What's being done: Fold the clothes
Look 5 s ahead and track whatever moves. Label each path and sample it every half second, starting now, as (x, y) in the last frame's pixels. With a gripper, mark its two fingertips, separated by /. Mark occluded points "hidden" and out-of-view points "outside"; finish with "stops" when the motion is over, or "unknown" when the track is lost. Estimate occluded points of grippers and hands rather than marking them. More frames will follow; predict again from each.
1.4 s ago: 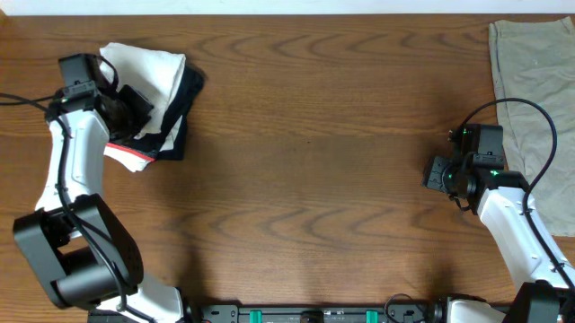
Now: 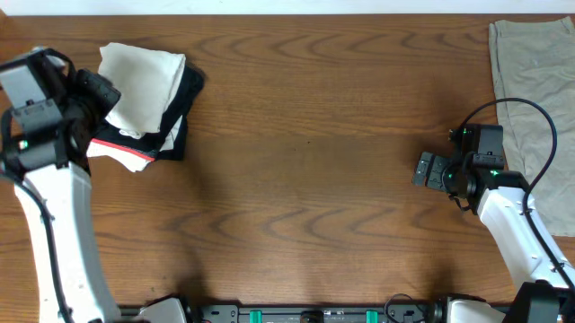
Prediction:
robot's left gripper: (101, 93)/(111, 80) (101, 116)/(129, 80) stops
robot's right gripper: (417, 167)/(458, 178) (417, 167)/(458, 178) (417, 167)/(458, 178) (417, 167)/(458, 179) (430, 144)/(477, 153) (428, 181)/(483, 169) (417, 185)/(469, 172) (405, 178)/(452, 169) (400, 184)/(444, 179) stops

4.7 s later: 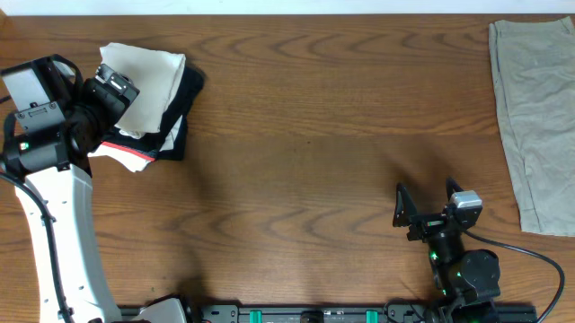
robot's left gripper: (102, 117)/(131, 80) (101, 113)/(131, 77) (159, 134)/(203, 123) (176, 214)/(215, 203) (175, 180)/(212, 175) (166, 174)/(214, 177) (172, 179)/(219, 183) (159, 181)/(206, 181) stops

